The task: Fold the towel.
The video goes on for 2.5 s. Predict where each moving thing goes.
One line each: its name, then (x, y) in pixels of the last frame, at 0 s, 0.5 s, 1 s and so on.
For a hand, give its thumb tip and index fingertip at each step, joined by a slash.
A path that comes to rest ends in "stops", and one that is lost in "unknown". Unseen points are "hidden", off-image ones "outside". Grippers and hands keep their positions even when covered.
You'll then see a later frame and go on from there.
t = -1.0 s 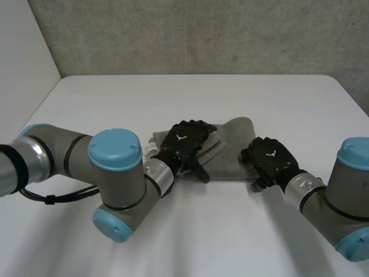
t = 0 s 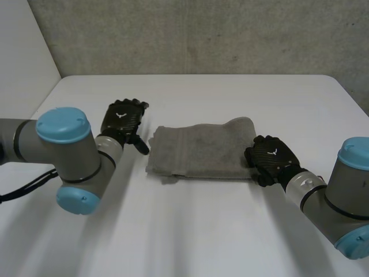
gray towel: (202, 151) (208, 151) (225, 154) (218, 155) (210, 156) (202, 158)
left black-gloved robot hand: (146, 152)/(148, 105) (163, 156)/(166, 104) (157, 158)/(158, 105) (167, 157)/(166, 105) (176, 157)/(173, 105) (186, 157)/(181, 105)
right black-gloved robot hand: (255, 178)/(249, 164) (265, 170)/(262, 158) (294, 154)/(291, 142) (268, 155)/(262, 129) (243, 157)/(232, 117) (217, 159)/(203, 104)

